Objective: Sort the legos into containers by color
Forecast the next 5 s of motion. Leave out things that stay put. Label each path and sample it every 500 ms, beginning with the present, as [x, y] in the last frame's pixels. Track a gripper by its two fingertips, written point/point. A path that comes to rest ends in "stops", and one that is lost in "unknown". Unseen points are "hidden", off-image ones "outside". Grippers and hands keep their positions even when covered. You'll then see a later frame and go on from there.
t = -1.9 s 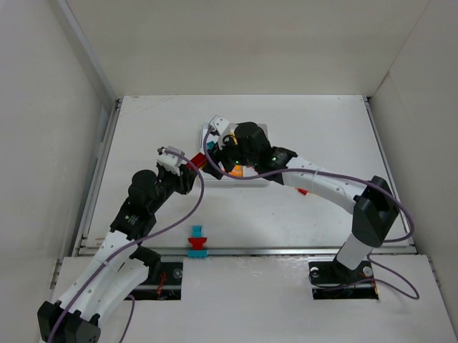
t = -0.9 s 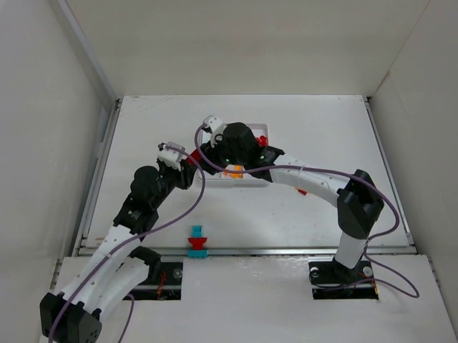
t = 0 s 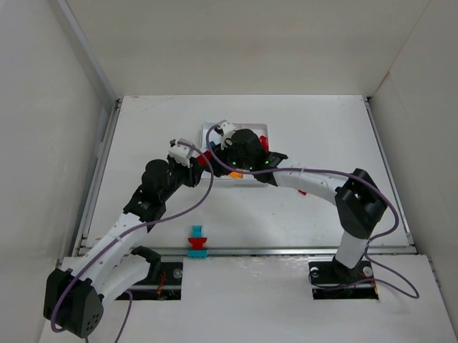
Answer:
flat red rectangular brick: [204, 158] [201, 139] [195, 141] [199, 149] [203, 159] [211, 175] [213, 177] [215, 177] [255, 154] [262, 147] hidden
tiny orange lego piece: hidden [237, 166] hidden hidden [239, 156] hidden hidden hidden [239, 156] stops
robot's left gripper: [195, 160]/[203, 163] [193, 141]/[201, 144] [186, 145]/[194, 148] [186, 150]/[194, 153] [194, 161]/[200, 168] [204, 172]/[209, 181] [205, 173]/[209, 182] [193, 159]/[212, 183] [180, 174]/[204, 185] [174, 172]/[199, 181] [146, 171]/[174, 170]
robot's right gripper: [208, 167]/[214, 164] [241, 173]/[248, 170] [232, 166]/[240, 165] [226, 166]/[245, 164] [226, 155]/[237, 146] [209, 177]/[211, 170] [209, 174]/[209, 172] [212, 173]/[213, 171] [265, 143]/[270, 144] [251, 143]/[272, 144] [230, 159]/[254, 157]

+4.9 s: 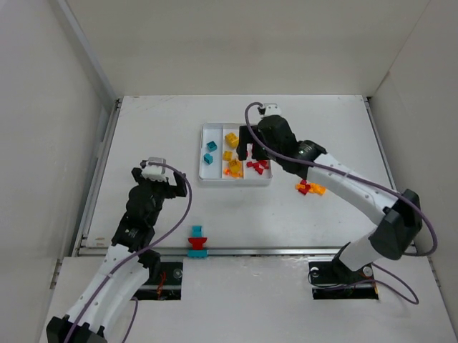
square teal brick: [197, 231] [197, 231] [197, 231] [197, 231] [194, 231] [192, 229] [212, 167] [211, 155] [204, 162] [200, 164] [205, 159]
large curved red brick: [198, 241] [198, 241] [198, 241] [198, 241] [195, 240] [194, 238] [212, 178] [214, 166] [206, 175] [201, 178] [196, 177]
short red brick: [198, 247] [198, 247] [198, 247] [198, 247] [196, 246] [196, 244] [214, 185] [216, 172] [208, 180] [204, 184] [199, 183]
long teal brick: [198, 254] [198, 254] [198, 254] [198, 254] [198, 253] [197, 251] [214, 190] [216, 177] [209, 185] [205, 189] [199, 189]
robot's left gripper: [156, 170]/[184, 173] [117, 175]/[146, 164] [113, 175]/[141, 163] [110, 175]/[138, 163] [109, 175]/[137, 162] [110, 174]/[139, 162] [148, 165]/[167, 166] [186, 173]/[204, 194] [194, 172]/[210, 190] [195, 171]/[205, 180] [198, 176]/[203, 180]
robot's right gripper: [237, 150]/[260, 148] [201, 213]/[225, 207] [184, 230]/[206, 221] [183, 233]/[203, 225] [190, 230]/[199, 227] [187, 230]/[195, 226] [208, 176]/[216, 173] [216, 157]/[225, 154] [208, 163]/[216, 160] [202, 169]/[210, 166] [200, 168]/[208, 165]

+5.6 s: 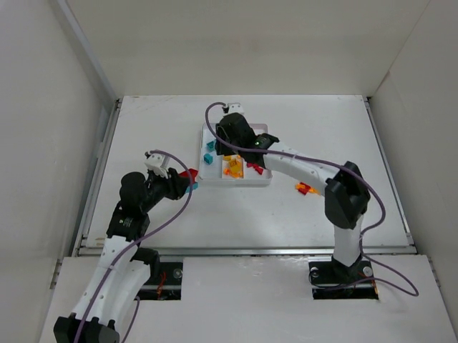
large curved red brick: [188, 174] [187, 173] [187, 173] [188, 171] [187, 165] [186, 162] [181, 162] [174, 163] [173, 166] stops
short red brick: [190, 180] [188, 179] [188, 179] [190, 178] hidden hidden [184, 169] [177, 169] [175, 172] stops
long teal brick: [190, 187] [188, 186] [188, 186] [190, 185] hidden [202, 205] [231, 228] [236, 231] hidden hidden [213, 161]
robot's left gripper: [183, 175]/[190, 177] [180, 174]/[187, 176] [180, 174]/[187, 176] [184, 171]/[190, 173] [183, 165]/[190, 167] [182, 164]/[189, 166] [176, 165]/[183, 166] [169, 166]/[177, 168] [167, 169]/[175, 170] stops
robot's right gripper: [216, 146]/[224, 145] [205, 136]/[215, 135] [212, 146]/[228, 140] [197, 174]/[213, 159] [184, 186]/[199, 173] [182, 184]/[200, 173] [193, 194]/[210, 178] [234, 232]/[249, 215] [236, 235]/[241, 229] [201, 153]/[209, 150] [201, 161]/[222, 154]

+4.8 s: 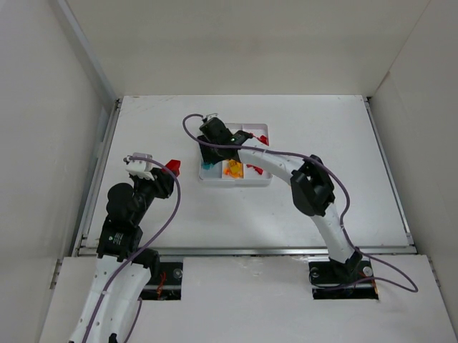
large curved red brick: [171, 166] [184, 172] [199, 181] [201, 174] [199, 169] [197, 163] [193, 158] [180, 156] [179, 159] [186, 170] [195, 183]
short red brick: [175, 172] [187, 179] [202, 187] [204, 181] [202, 175] [206, 183] [210, 192] hidden [248, 144] hidden hidden
robot's left gripper: [166, 169]/[174, 170] [173, 171]/[180, 173] [197, 181]/[202, 189] [198, 171]/[202, 180] [196, 168]/[201, 177] [196, 165]/[200, 172] [190, 156]/[196, 163] [175, 158]/[182, 162] [173, 161]/[181, 165] [179, 164]/[186, 169] [192, 180]/[196, 189]
robot's right gripper: [206, 159]/[219, 155] [212, 158]/[233, 148] [221, 198]/[227, 174] [203, 193]/[202, 173] [199, 181]/[198, 172] [199, 180]/[199, 172] [211, 190]/[214, 184] [249, 137]/[257, 135] [245, 135]/[260, 130] [244, 134]/[264, 127] [200, 183]/[202, 171]

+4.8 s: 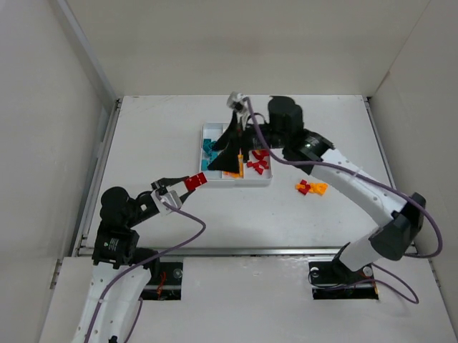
large curved red brick: [195, 182] [196, 186] [205, 180] [247, 150] hidden [258, 160] [258, 160] [258, 160] hidden hidden hidden
small red lego piece: [303, 182] [303, 182] [303, 182] [303, 182] [303, 182] [303, 182] [303, 182] [303, 182] [296, 181] [284, 178] [271, 175]
robot's left gripper: [190, 178]/[195, 186] [192, 181]/[196, 191] [186, 169]/[201, 199] [166, 171]/[191, 181] [162, 173]/[188, 179] stops
robot's right gripper: [208, 164]/[212, 147] [198, 190]/[198, 182] [196, 189]/[196, 187] [253, 151]/[256, 151] [253, 157]/[266, 156] [260, 143]/[281, 143] [295, 167]/[312, 170] [296, 175]/[310, 177] [301, 181]/[306, 182] [300, 173]/[305, 173] [261, 167]/[266, 166]

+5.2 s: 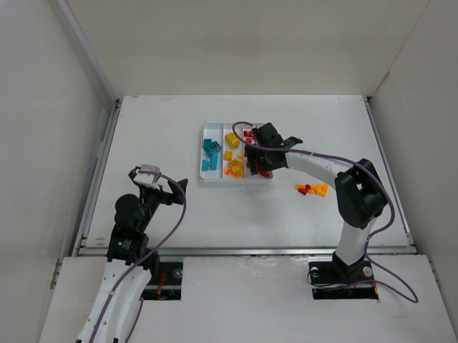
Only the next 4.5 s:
small yellow-orange brick: [315, 187] [315, 187] [314, 189] [309, 189] hidden hidden hidden hidden [233, 157] [233, 157]
small red lego piece: [303, 191] [303, 191] [303, 191] [299, 190] [296, 187] stops
small orange lego piece: [299, 186] [299, 186] [299, 186] [297, 185] [294, 183] stops
robot's right gripper: [253, 171]/[269, 167] [306, 165]/[323, 170] [308, 184]/[318, 188] [302, 188]/[313, 194] [296, 187]/[302, 189] [303, 189]/[305, 190] [281, 170]/[284, 170] [231, 158]/[233, 157] [230, 155]/[242, 152] [319, 171]/[334, 176]

